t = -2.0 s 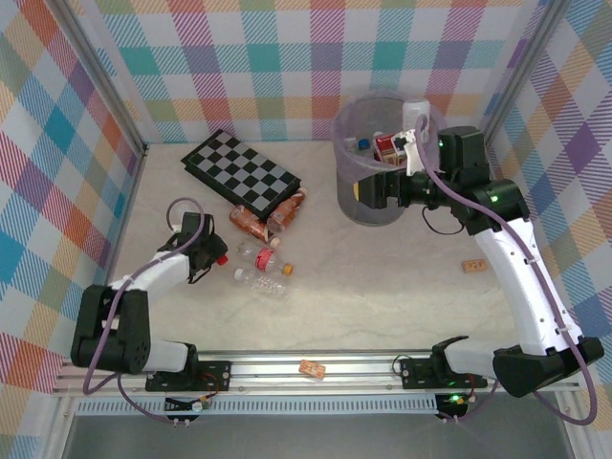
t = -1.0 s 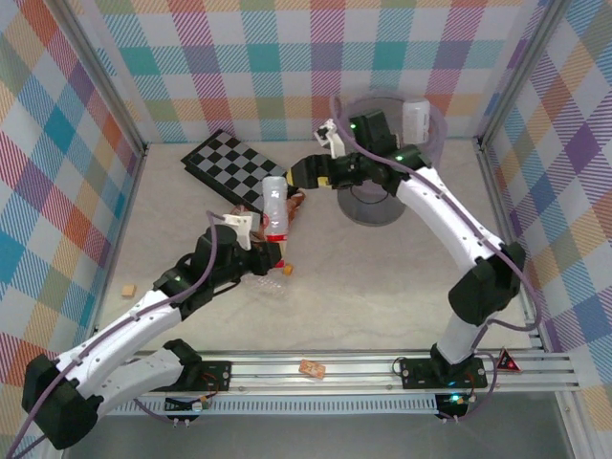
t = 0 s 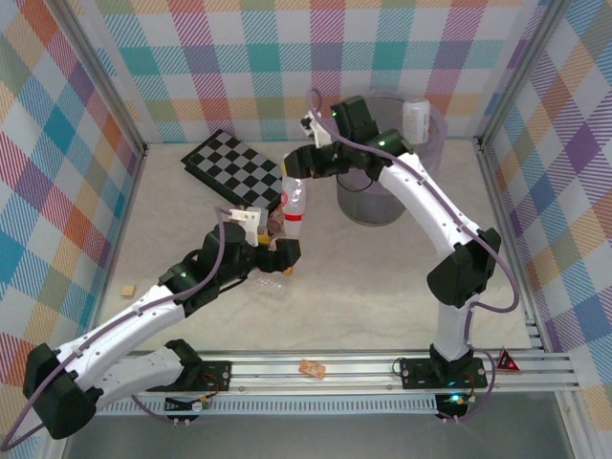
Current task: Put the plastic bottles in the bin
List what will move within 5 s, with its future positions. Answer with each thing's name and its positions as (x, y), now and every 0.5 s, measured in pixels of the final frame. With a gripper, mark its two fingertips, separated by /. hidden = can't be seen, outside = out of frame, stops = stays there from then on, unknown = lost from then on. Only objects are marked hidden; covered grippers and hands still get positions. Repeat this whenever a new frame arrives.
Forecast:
white bottle with red cap: (293, 196) (346, 122) (392, 97) (387, 135) (384, 140) (381, 144) stops
clear bottle with white cap: (262, 282) (262, 282) (262, 282) (262, 282) (262, 282) (262, 282) (262, 282) (262, 282) (260, 280) (264, 258) (285, 245)
clear bottle with red label and yellow cap: (264, 258) (264, 258) (264, 258) (264, 258) (264, 258) (264, 258) (264, 258) (264, 258) (267, 256) (281, 245) (277, 244)
robot's left gripper: (270, 239)/(298, 243) (245, 255)/(277, 254) (236, 263)/(269, 261) (232, 269)/(266, 266) (232, 272)/(266, 268) (234, 273)/(268, 269) (234, 277)/(267, 269) (243, 300)/(267, 280) (251, 296)/(268, 282) (265, 266)/(280, 261) (286, 255)/(298, 256)
robot's right gripper: (285, 170)/(296, 169) (355, 85)/(367, 85) (393, 70)/(408, 68) (377, 124)/(390, 122) (363, 133)/(378, 129) (362, 128)/(389, 122) (367, 127)/(396, 123) (352, 172)/(378, 167) (351, 192)/(375, 189) (351, 216)/(372, 215) (313, 222)/(330, 224)

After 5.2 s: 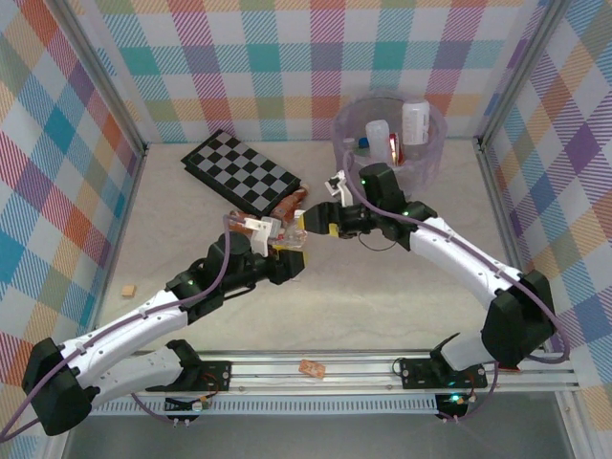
clear bottle with white cap: (295, 245) (302, 243) (342, 200) (383, 158) (412, 128) (411, 137) (409, 145) (410, 154) stops
robot's left gripper: (295, 252)/(306, 255) (299, 250)/(311, 254) (286, 241)/(309, 249) (265, 256)/(292, 257) (261, 263)/(288, 260) (255, 271)/(284, 268) (258, 272)/(287, 269) (256, 271)/(285, 265) (243, 267)/(271, 251) (251, 271)/(274, 250) (262, 265)/(278, 240)
robot's right gripper: (300, 225)/(315, 228) (294, 225)/(303, 228) (299, 203)/(307, 203) (384, 106)/(395, 106) (414, 102)/(426, 102) (398, 142)/(409, 142) (386, 144)/(403, 143) (387, 134)/(412, 132) (368, 166)/(388, 164) (367, 197)/(385, 197) (368, 205)/(386, 206)

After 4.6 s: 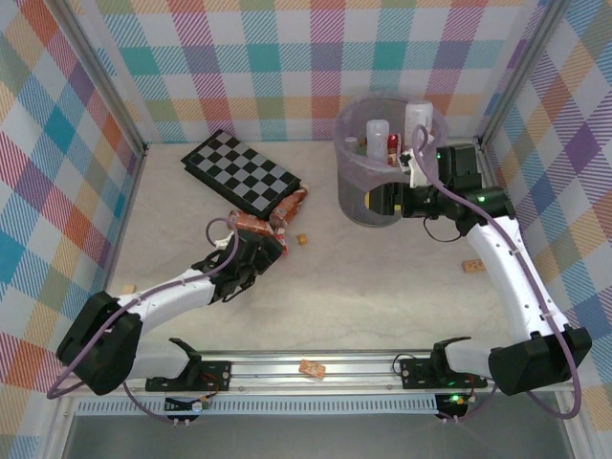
clear bottle with red label and yellow cap: (277, 244) (277, 244) (273, 243) (270, 232) (287, 230) (305, 227) (318, 225) (329, 199) (356, 146) (364, 125) (358, 135)
robot's left gripper: (253, 270)/(275, 247) (262, 263)/(277, 238) (262, 253)/(270, 238) (256, 239)/(267, 228) (293, 227)/(305, 223) (302, 225)/(312, 222) (306, 220)/(316, 217) (282, 228)/(304, 223) (258, 244)/(285, 235) (246, 253)/(274, 243) (245, 257)/(274, 247)
robot's right gripper: (367, 200)/(385, 201) (368, 207)/(387, 207) (370, 214)/(389, 214) (356, 220)/(371, 216) (327, 232)/(341, 226) (318, 232)/(327, 231) (315, 229)/(319, 230) (321, 214)/(329, 211) (356, 138)/(372, 131) (356, 122)/(373, 115) (349, 143)/(376, 135)

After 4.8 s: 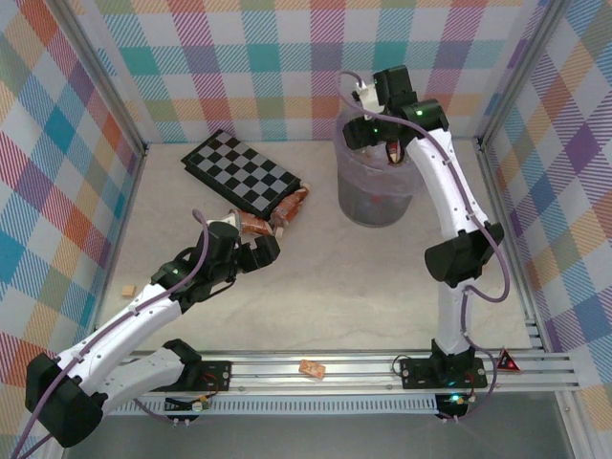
clear bottle with red label and yellow cap: (358, 132) (358, 140) (357, 145) stops
brown coffee bottle: (252, 223) (252, 223) (252, 223) (252, 223) (252, 222) (250, 221) (248, 220) (265, 220) (290, 220) (301, 220) (312, 210)
robot's left gripper: (245, 255)/(273, 245) (246, 259)/(275, 248) (247, 257)/(274, 244) (243, 252)/(264, 230) (254, 246)/(269, 224) (263, 238)/(270, 225) (260, 237)/(265, 229) (259, 229)/(266, 224) (294, 241)/(301, 240) (308, 243)/(314, 243) (299, 242)/(317, 241)
robot's right gripper: (350, 136)/(371, 129) (350, 140)/(375, 133) (346, 140)/(368, 135) (346, 174)/(368, 169) (347, 188)/(369, 184) (348, 191)/(370, 187) (345, 191)/(366, 188) (329, 196)/(345, 195) (310, 208)/(326, 205) (296, 211)/(310, 210) (297, 206)/(308, 205)

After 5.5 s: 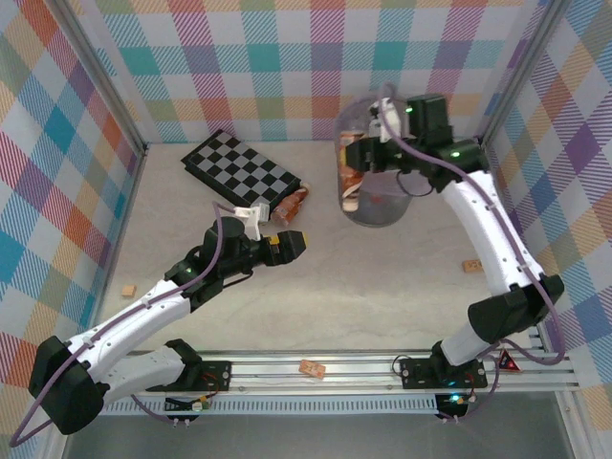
white bottle with red cap: (379, 146) (379, 146) (379, 146) (378, 146) (377, 147) (375, 149) (369, 153) (369, 155) stops
brown coffee bottle: (351, 169) (373, 151) (396, 131) (408, 121) (401, 127) (395, 131) (390, 133) (388, 137) (386, 141) stops
robot's left gripper: (282, 240)/(306, 238) (283, 244)/(307, 241) (284, 246)/(307, 242) (281, 240)/(302, 237) (279, 242)/(301, 238) (281, 244)/(303, 240) (281, 245)/(304, 240) (282, 245)/(304, 241) (282, 247)/(305, 242) (279, 248)/(303, 243) (270, 225)/(300, 226)
robot's right gripper: (344, 155)/(358, 153) (400, 121)/(417, 120) (407, 104)/(425, 104) (400, 105)/(420, 106) (388, 108)/(413, 109) (394, 106)/(411, 107) (383, 113)/(399, 113) (370, 121)/(388, 120) (378, 114)/(400, 113) (374, 133)/(391, 133) (385, 131)/(410, 129)

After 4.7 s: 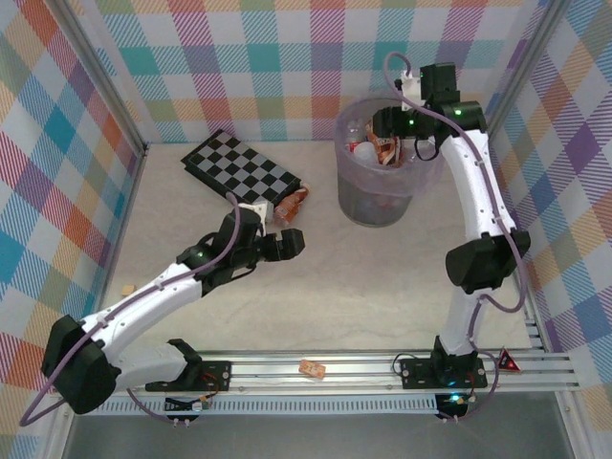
brown coffee bottle: (289, 207) (289, 207) (289, 207) (290, 205) (291, 204) (290, 209) (289, 209) (289, 209) (294, 205) (299, 200) (302, 198)
robot's left gripper: (273, 241)/(301, 239) (265, 215)/(295, 218) (269, 200)/(295, 206) (271, 205)/(290, 211) (273, 208)/(288, 213) (260, 209)/(285, 214) (270, 211)/(293, 218) (269, 216)/(285, 222) (260, 216)/(277, 218) (279, 224)/(294, 225) (296, 218)/(307, 217)
robot's right gripper: (376, 125)/(398, 124) (389, 159)/(414, 156) (390, 210)/(412, 208) (391, 225)/(413, 224) (391, 226)/(413, 225) (384, 225)/(403, 226) (387, 227)/(406, 228) (387, 227)/(406, 229) (372, 210)/(388, 212) (323, 211)/(341, 213) (309, 205)/(324, 208)

